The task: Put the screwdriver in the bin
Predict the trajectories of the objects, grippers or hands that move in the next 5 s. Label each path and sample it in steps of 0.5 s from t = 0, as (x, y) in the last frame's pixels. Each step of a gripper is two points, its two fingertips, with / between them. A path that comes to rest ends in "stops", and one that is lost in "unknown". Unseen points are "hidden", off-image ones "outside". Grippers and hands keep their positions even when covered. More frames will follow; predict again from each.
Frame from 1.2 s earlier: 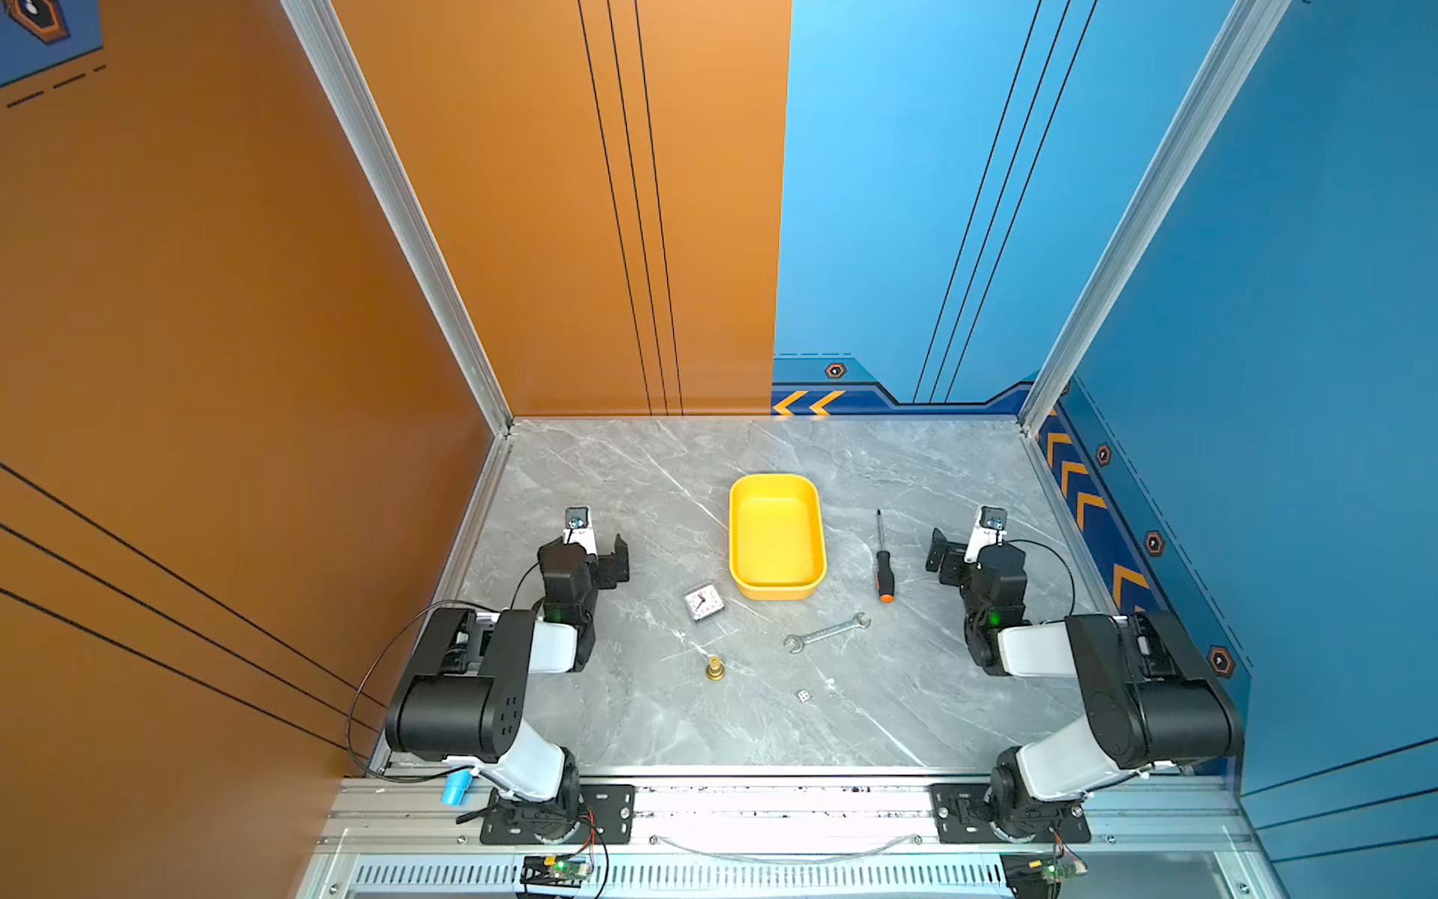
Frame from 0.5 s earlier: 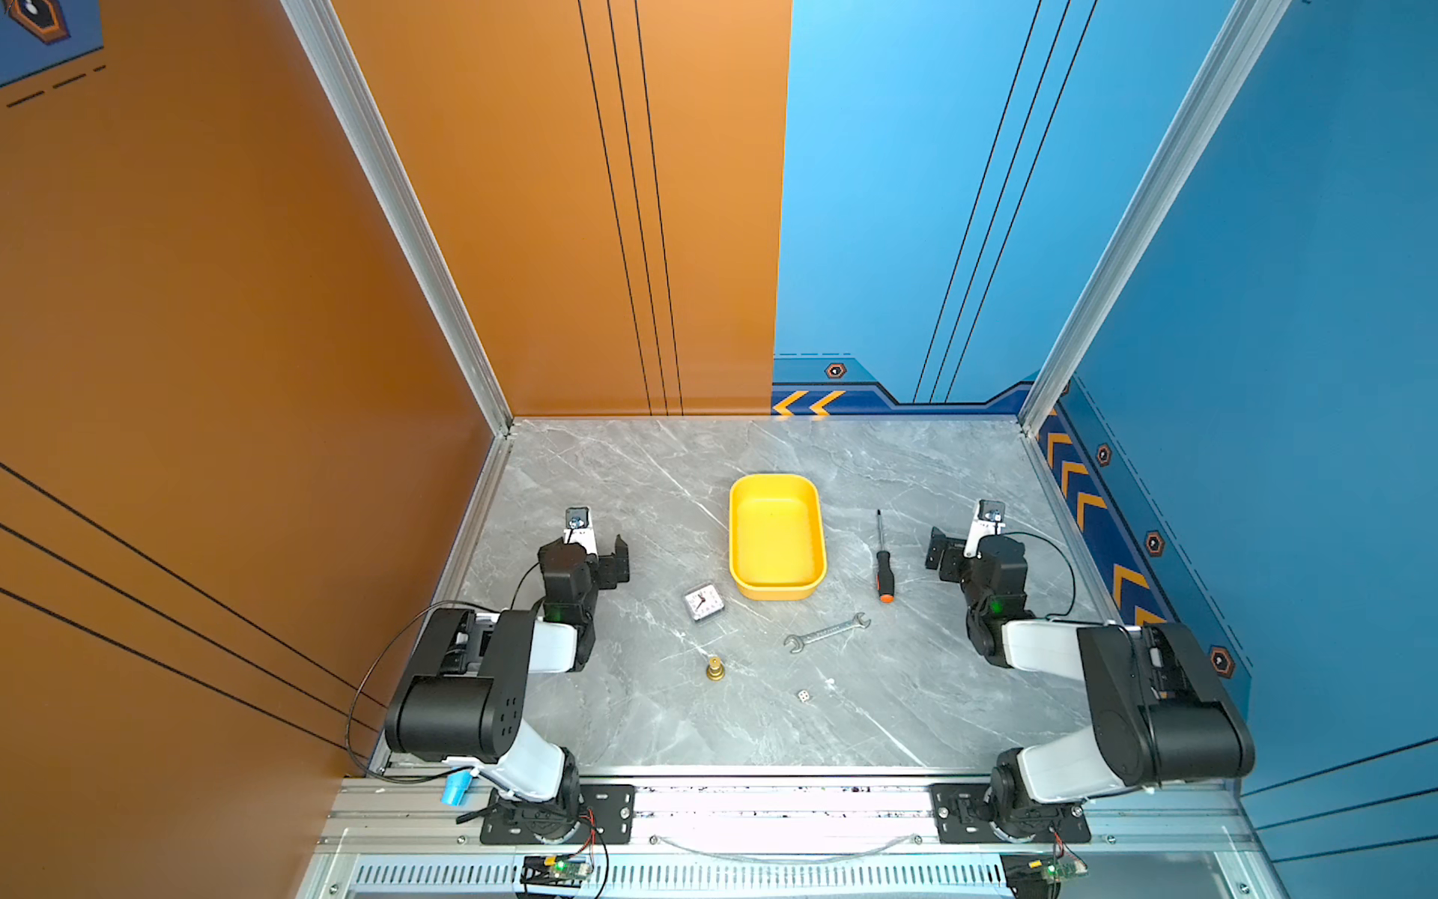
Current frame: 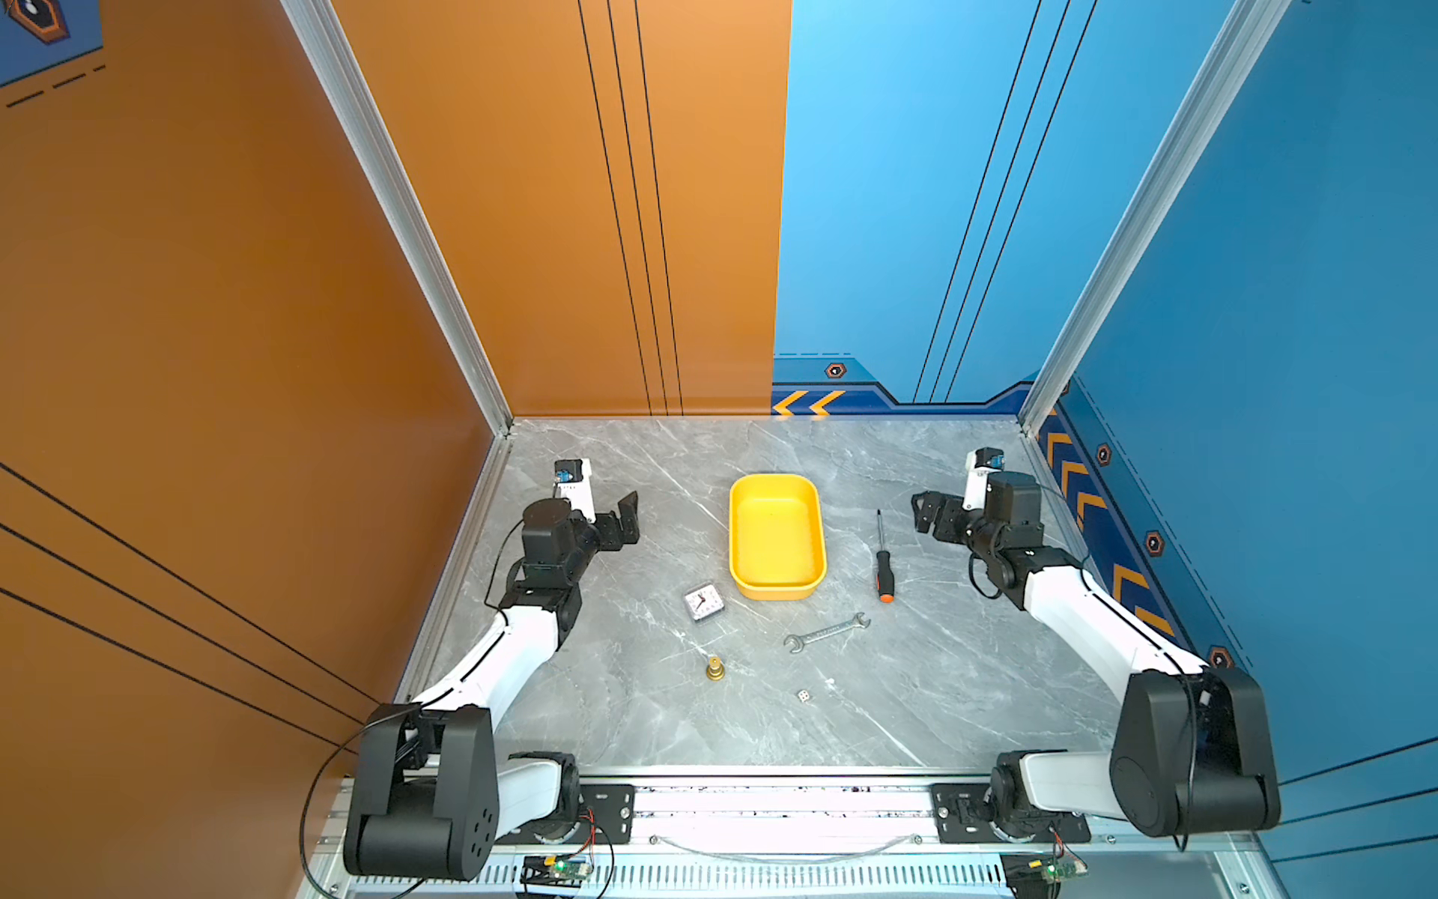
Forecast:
black and orange screwdriver: (883, 560) (883, 560) (883, 560) (881, 559) (879, 556) (874, 537) (827, 485) (773, 494) hidden hidden hidden
left gripper: (636, 492)/(631, 501) (670, 518)/(660, 521) (683, 533)/(670, 533) (693, 532)/(678, 532) (699, 531)/(683, 530) stops
right gripper: (912, 497)/(926, 499) (867, 563)/(884, 554) (863, 578)/(881, 569) (868, 579)/(883, 570) (873, 579)/(884, 570) (866, 560)/(879, 552) (816, 512)/(831, 509) (762, 533)/(775, 526) (758, 549)/(771, 545) (760, 563)/(773, 559) (762, 569)/(775, 565)

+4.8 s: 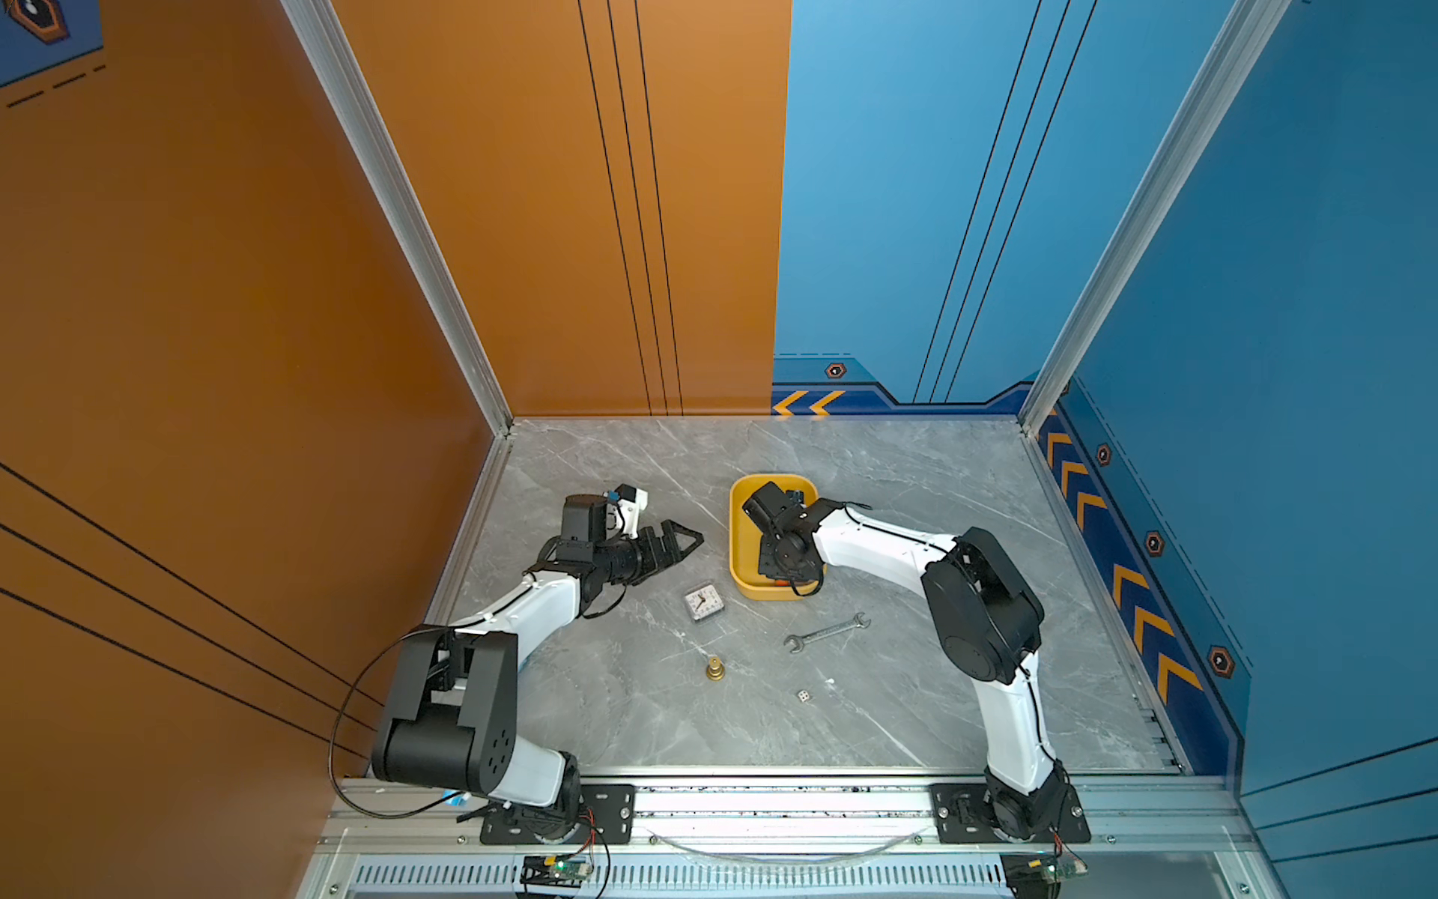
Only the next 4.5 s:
left gripper: (703, 537)/(688, 535) (703, 537)/(688, 535) (703, 537)/(688, 535) (695, 533)/(681, 532) (679, 530)/(668, 531) (635, 536)/(633, 545) (613, 539)/(619, 550) stops
right gripper: (762, 569)/(775, 564) (762, 571)/(775, 566) (757, 571)/(784, 569) (792, 555)/(812, 551) (866, 563)/(882, 560) (915, 565)/(925, 564) (936, 552)/(936, 564) (937, 541)/(935, 554) (932, 528)/(931, 544) (930, 526)/(930, 542)

